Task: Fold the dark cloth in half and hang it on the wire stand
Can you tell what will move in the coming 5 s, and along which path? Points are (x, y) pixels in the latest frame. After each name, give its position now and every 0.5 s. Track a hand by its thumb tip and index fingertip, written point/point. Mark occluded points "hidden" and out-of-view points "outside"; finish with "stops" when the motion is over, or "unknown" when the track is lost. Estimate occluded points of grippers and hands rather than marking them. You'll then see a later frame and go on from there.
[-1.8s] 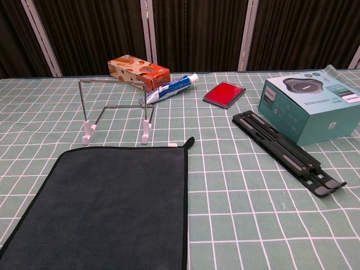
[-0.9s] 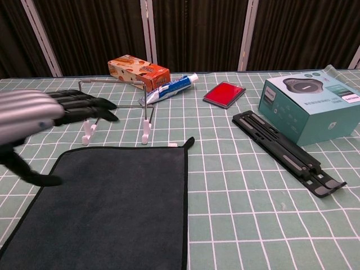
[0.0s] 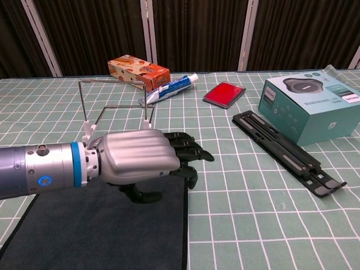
dark grey and blue cloth: (104, 209) (104, 209) (104, 209) (103, 209) (98, 210) (88, 211) (72, 210) (65, 209) (62, 208) stops
five-fingered robot hand: (161, 196)/(190, 188) (171, 208)/(198, 200) (170, 208)/(192, 202) (166, 206)/(177, 202) (155, 199)/(161, 196) (122, 196)/(130, 192) (66, 198)/(80, 194) (41, 202)/(57, 197) (30, 202)/(45, 198) (29, 199)/(44, 194) (25, 194)/(65, 164)

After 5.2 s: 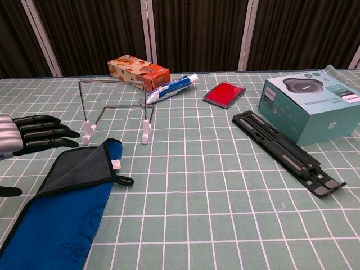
five-fingered robot hand: (21, 192)/(78, 146) (53, 161)/(98, 123) (95, 177)/(124, 158) (114, 184)/(131, 174) (115, 185)/(129, 177) (116, 187)/(127, 180) (117, 186)/(121, 182) (115, 179)/(120, 178) (87, 152)/(96, 147) (60, 146)/(81, 128) (60, 150)/(100, 101)

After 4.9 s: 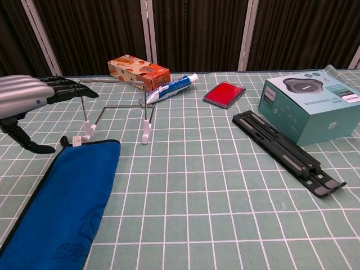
dark grey and blue cloth: (63, 205) (63, 205) (63, 205) (63, 206) (63, 206) (63, 208) (62, 208) (63, 205) (81, 173) (94, 104) (102, 69)
five-fingered robot hand: (55, 150)/(97, 96) (82, 149)/(109, 122) (100, 147)/(118, 132) (105, 154)/(120, 143) (108, 155)/(121, 146) (106, 158)/(112, 150) (104, 159)/(108, 151) (98, 146)/(103, 139) (74, 99)/(80, 90) (76, 37)/(81, 26) (88, 7)/(92, 0)

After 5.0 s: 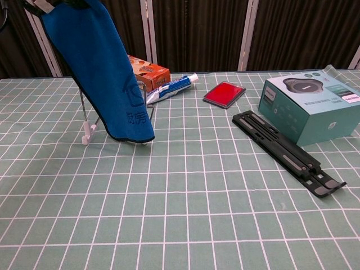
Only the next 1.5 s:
dark grey and blue cloth: (102, 69) (107, 70) (113, 82) (116, 96)
five-fingered robot hand: (88, 7)/(92, 0) (100, 7)/(103, 0) (115, 30)/(121, 22) (125, 59)/(142, 41)

